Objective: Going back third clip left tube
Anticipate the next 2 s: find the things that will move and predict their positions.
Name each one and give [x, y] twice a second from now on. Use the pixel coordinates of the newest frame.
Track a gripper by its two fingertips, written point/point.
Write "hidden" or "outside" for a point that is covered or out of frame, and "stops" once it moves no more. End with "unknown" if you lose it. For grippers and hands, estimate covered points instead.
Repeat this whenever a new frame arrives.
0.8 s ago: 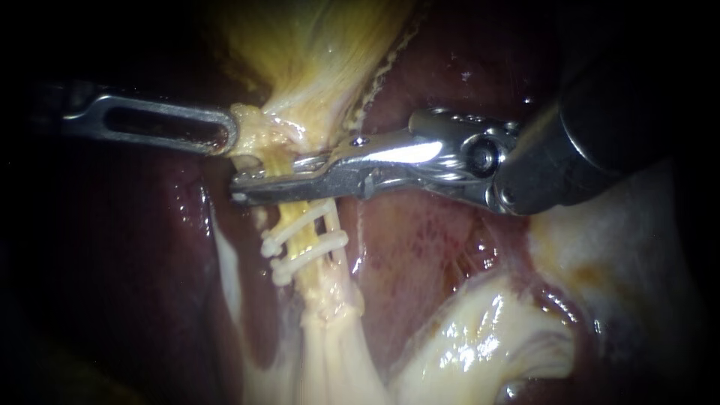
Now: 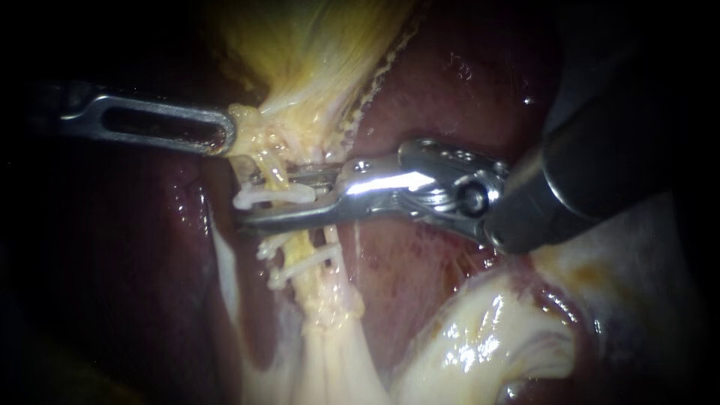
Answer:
white surgical clip: [274, 197] [269, 201] [268, 201] [281, 205] [300, 211]
white surgical clip: [288, 234] [286, 237] [285, 237] [293, 241] [306, 245]
yellow gallbladder with ducts: [308, 101] [306, 101] [305, 101] [312, 105] [322, 110]
left gripper: [235, 130]/[232, 139] [233, 131]/[230, 140] [232, 132]/[228, 141] [252, 139]/[248, 148] [282, 151]/[278, 160]
right gripper: [243, 180]/[236, 224] [320, 182]/[317, 253] [399, 192]/[402, 273] [443, 185]/[448, 268] [447, 182]/[449, 266]

